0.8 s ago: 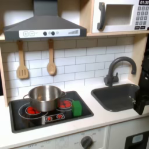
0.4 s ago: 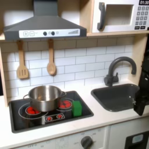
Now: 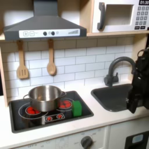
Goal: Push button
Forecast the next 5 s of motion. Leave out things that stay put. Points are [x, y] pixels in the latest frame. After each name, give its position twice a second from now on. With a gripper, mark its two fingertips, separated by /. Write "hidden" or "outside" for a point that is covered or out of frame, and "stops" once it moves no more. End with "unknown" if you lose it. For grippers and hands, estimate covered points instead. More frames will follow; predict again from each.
gripper: [132, 111]/[144, 107] [118, 101]/[130, 97] [105, 91]/[117, 87] [93, 83]/[105, 79] [85, 77]/[96, 73] [80, 68]/[83, 67] [73, 62]/[73, 62] [67, 57]/[67, 57] [63, 50]/[63, 50] [59, 44]/[59, 44] [56, 40]/[56, 40]

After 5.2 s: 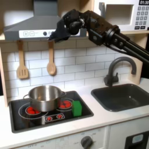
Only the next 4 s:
gripper: [55, 39]/[55, 39] [53, 37]/[53, 37] [53, 36]/[53, 36] [56, 35]/[56, 35] [55, 37]/[55, 37] [52, 33]/[52, 33] [52, 33]/[52, 33] [52, 33]/[52, 33] [53, 34]/[55, 33]

